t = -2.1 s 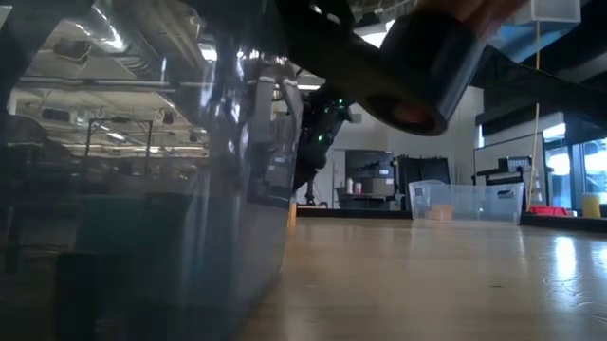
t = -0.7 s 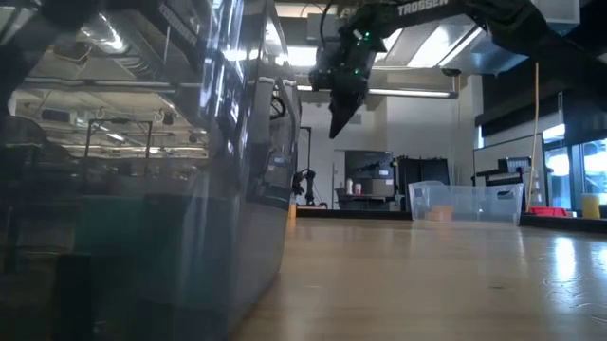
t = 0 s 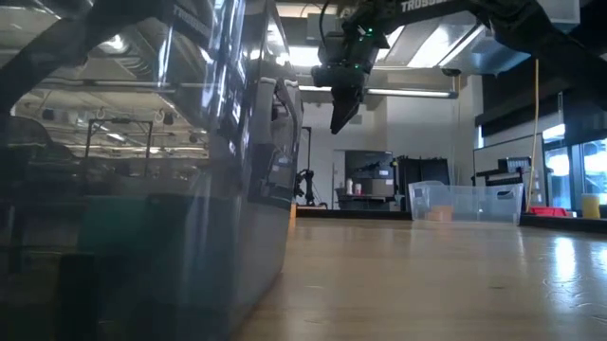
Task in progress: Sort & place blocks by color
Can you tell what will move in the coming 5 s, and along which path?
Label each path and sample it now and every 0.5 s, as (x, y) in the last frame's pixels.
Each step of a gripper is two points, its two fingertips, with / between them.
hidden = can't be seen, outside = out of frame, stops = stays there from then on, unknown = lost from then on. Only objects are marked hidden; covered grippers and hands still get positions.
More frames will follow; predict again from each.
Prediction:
gray translucent bin: (104, 166) (104, 166) (104, 166) (105, 166) (93, 166) stops
robot's left gripper: (255, 159)/(255, 159) (240, 166)/(240, 166) (264, 193)/(264, 193) (273, 191)/(273, 191) (283, 186)/(283, 186) (303, 170)/(303, 170) (287, 191)/(287, 191) (253, 191)/(253, 191) (292, 170)/(292, 170) (325, 165)/(325, 165) (333, 165)/(333, 165)
robot's right gripper: (330, 126)/(332, 130) (329, 125)/(331, 129) (328, 125)/(330, 129) (328, 125)/(330, 129) (328, 125)/(330, 129) (332, 126)/(334, 131) (340, 128)/(341, 133) (340, 128)/(341, 133) (345, 129)/(346, 134) (362, 133)/(363, 138) (371, 135)/(373, 140)

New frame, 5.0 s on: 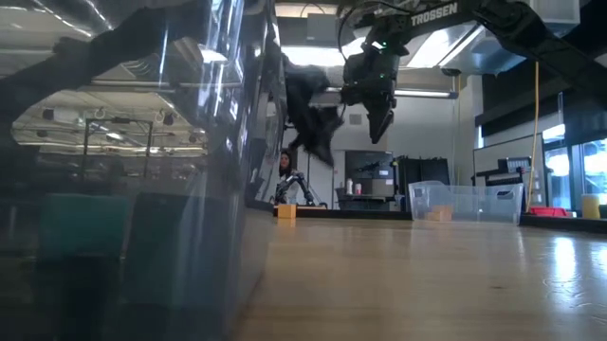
gray translucent bin: (90, 166) (75, 166) (71, 166) (69, 166) (64, 166) (62, 167) stops
orange block: (286, 211) (286, 211) (286, 211) (286, 211) (286, 211) (286, 211) (286, 211) (286, 211) (289, 211) (298, 211) (301, 212)
robot's left gripper: (333, 165)/(333, 165) (294, 190)/(294, 190) (284, 186)/(284, 186) (283, 191)/(283, 191) (269, 196)/(269, 196) (273, 197)/(273, 197) (264, 198)/(264, 198) (276, 201)/(276, 201) (274, 203)/(274, 203) (291, 203)/(291, 203) (298, 203)/(298, 203)

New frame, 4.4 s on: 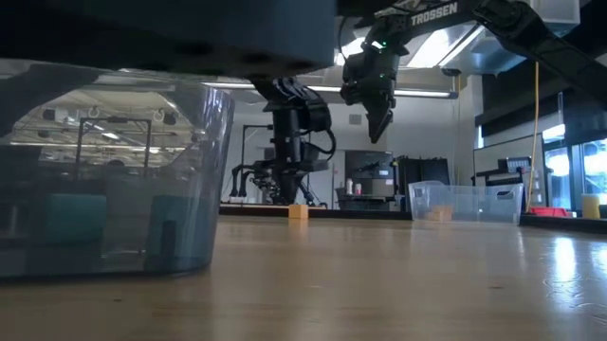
robot's left gripper: (289, 202)/(289, 202) (297, 203)/(297, 203) (286, 173)/(286, 173) (256, 108)/(256, 108) (214, 57)/(214, 57) (192, 53)/(192, 53) stops
robot's right gripper: (370, 135)/(372, 140) (370, 135)/(372, 140) (363, 134)/(366, 139) (338, 128)/(339, 133) (298, 152)/(300, 152) (299, 183)/(304, 183) (304, 195)/(311, 197) (299, 198)/(305, 200) (307, 204)/(314, 207) (310, 205)/(311, 205) (309, 203)/(310, 203)

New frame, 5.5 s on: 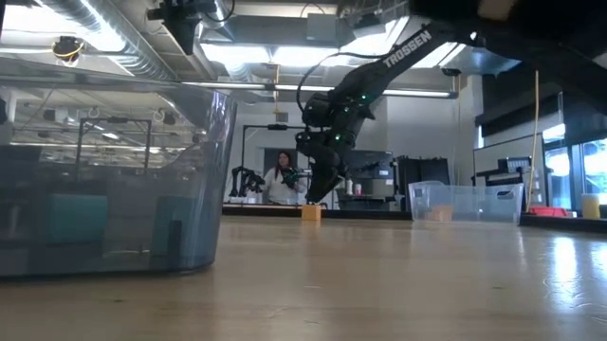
orange block: (311, 212) (311, 212) (311, 212) (317, 213) (325, 211) (343, 202) (361, 193) (388, 185) (435, 181) (467, 200) (475, 213)
robot's right gripper: (306, 196)/(310, 197) (308, 203)/(311, 201) (307, 205)/(310, 206) (325, 225)/(330, 226) (326, 225)/(329, 226) (329, 203)/(333, 205) (364, 195)/(366, 196) (389, 188)/(391, 189) (443, 170)/(445, 170) (476, 211)/(480, 209) (476, 214)/(481, 212)

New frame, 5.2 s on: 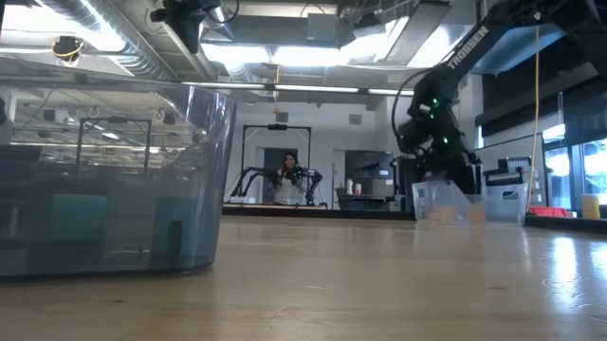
robot's left gripper: (197, 53)/(197, 53) (205, 49)/(205, 49) (206, 47)/(206, 47) (207, 44)/(207, 44) (207, 44)/(207, 44) (207, 44)/(207, 44) (207, 44)/(207, 44) (212, 39)/(212, 39) (212, 39)/(212, 39) (224, 7)/(224, 7) outside
robot's right gripper: (474, 205)/(479, 203) (446, 121)/(453, 123) (497, 25)/(494, 42) outside/(574, 4) outside outside outside outside outside outside outside

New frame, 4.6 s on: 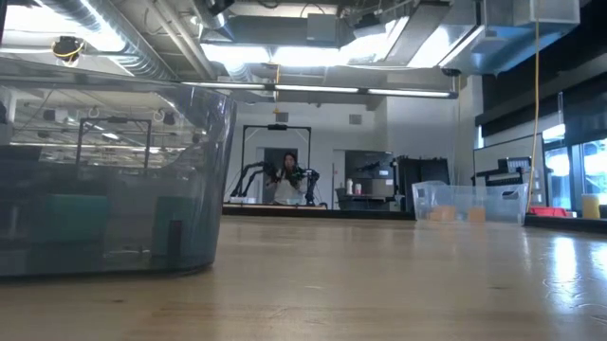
gray translucent bin: (59, 169) (59, 169) (59, 169) (59, 169) (59, 169) (72, 171) (131, 177) (223, 181) (304, 185) stops
teal block: hidden hidden (428, 133) (278, 52) (205, 71) (186, 99) (234, 132) (307, 160) (365, 188) (333, 217) (333, 217)
robot's right gripper: outside outside (392, 154)/(384, 152) (251, 49)/(249, 56) (157, 36)/(148, 45) (139, 79)/(127, 88) (193, 135)/(183, 146) (335, 194)/(321, 203) (339, 193)/(311, 207) (296, 112)/(272, 135) (325, 88)/(307, 112)

